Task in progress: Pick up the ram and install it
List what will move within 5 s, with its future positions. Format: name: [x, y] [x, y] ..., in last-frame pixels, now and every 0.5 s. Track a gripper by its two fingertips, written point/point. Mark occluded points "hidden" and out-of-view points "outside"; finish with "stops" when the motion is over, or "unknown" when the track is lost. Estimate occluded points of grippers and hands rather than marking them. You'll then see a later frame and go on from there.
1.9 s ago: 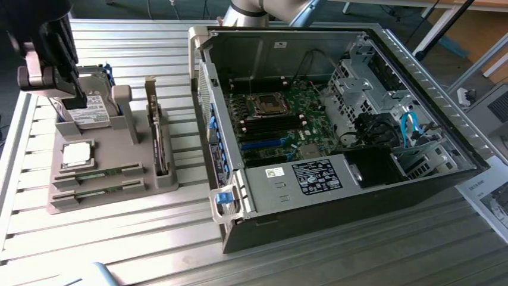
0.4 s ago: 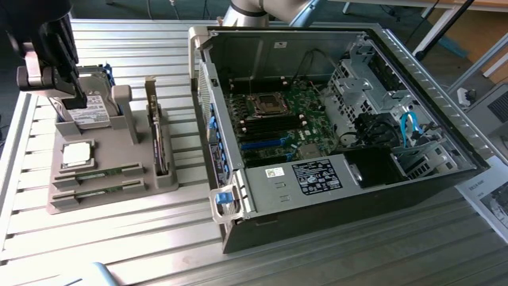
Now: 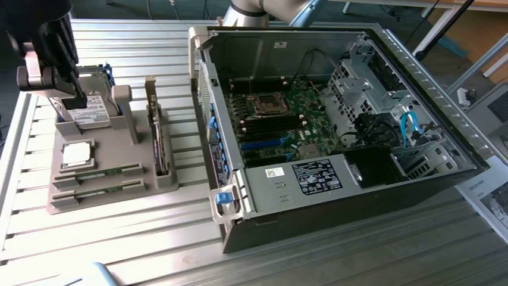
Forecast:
robot gripper: [75, 107]/[77, 98] [76, 107]/[78, 98] [74, 108]/[76, 99] [71, 109]/[72, 100] [70, 112]/[72, 103] [70, 116]/[72, 107] [70, 119]/[71, 110] [71, 124]/[72, 115] [71, 130]/[73, 120] stops

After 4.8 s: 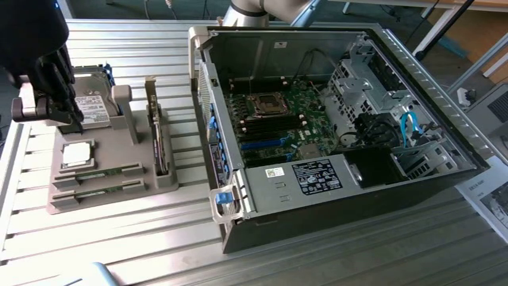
robot gripper: [71, 132]/[73, 120] [71, 132]/[73, 120] [71, 134]/[73, 121] [72, 138]/[74, 123] [74, 144]/[77, 128] [77, 149]/[79, 134] [79, 154]/[81, 139] [81, 159]/[83, 144] [84, 166]/[85, 150] [86, 172]/[87, 156] [88, 178]/[89, 162]

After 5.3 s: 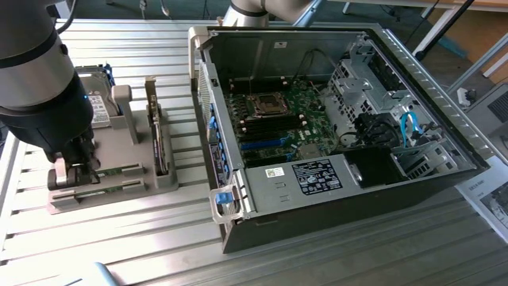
robot gripper: [90, 182]/[90, 165] [90, 182]/[91, 165] [90, 182]/[91, 165] [90, 182]/[91, 165] [90, 182]/[91, 165] [91, 183]/[92, 166] [92, 184]/[93, 167] [93, 185]/[94, 169] [94, 187]/[94, 170] [97, 191]/[97, 174] [98, 193]/[98, 176]

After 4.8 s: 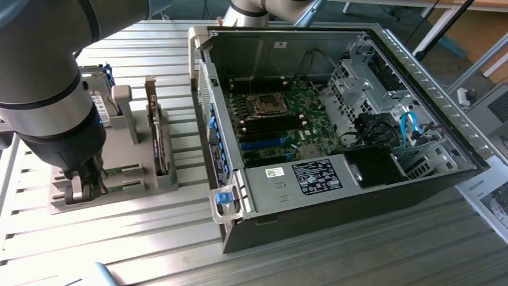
robot gripper: [98, 193]/[98, 176] [98, 193]/[98, 176] [100, 193]/[100, 176] [103, 193]/[103, 176] [106, 193]/[105, 176] [108, 195]/[107, 178] stops

